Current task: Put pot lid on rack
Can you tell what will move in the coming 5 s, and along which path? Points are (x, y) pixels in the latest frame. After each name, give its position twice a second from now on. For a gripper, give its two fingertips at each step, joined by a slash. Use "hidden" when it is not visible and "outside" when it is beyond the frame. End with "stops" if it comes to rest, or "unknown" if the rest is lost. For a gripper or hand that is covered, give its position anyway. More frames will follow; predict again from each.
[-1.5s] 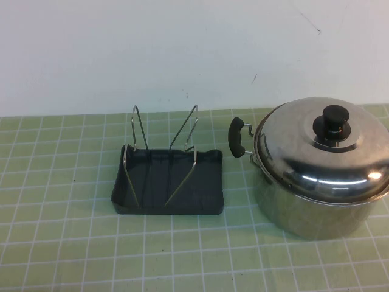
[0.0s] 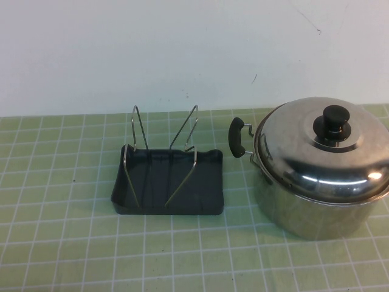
steel pot lid with black knob: (327, 150) (327, 150) (327, 150) (328, 143) (329, 123) (331, 86) (327, 121) (327, 128) (326, 122) (325, 116) (315, 110)
left gripper: outside outside outside outside outside outside outside (26, 279)/(36, 235) (140, 215)/(142, 177) (254, 151)/(247, 118) (336, 102)/(324, 74)
right gripper: outside outside (315, 109)/(351, 97) (316, 102)/(348, 91) (324, 77)/(349, 69) (348, 29)/(373, 13) (338, 66)/(361, 38) (335, 73)/(357, 46) (338, 65)/(362, 38) (341, 57)/(366, 29) (344, 52)/(371, 24)

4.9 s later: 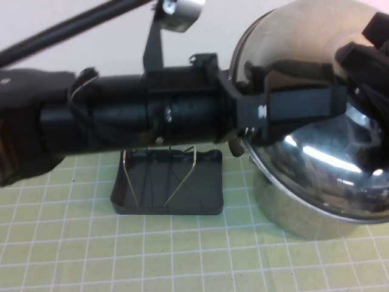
steel pot lid with black knob: (325, 111) (276, 107) (227, 103) (177, 99) (170, 137) (165, 139) (162, 140) stops
left gripper: (345, 100)/(332, 72) (300, 110)/(293, 84) (256, 119)/(254, 97) (211, 128)/(216, 109) (211, 135)/(210, 120) (90, 210)/(97, 152) (0, 291)/(13, 216) outside outside outside outside
right gripper: (343, 51)/(370, 23) (350, 56)/(376, 31) (357, 60)/(383, 40) (363, 64)/(388, 49) (368, 67)/(388, 52) outside outside outside outside outside outside

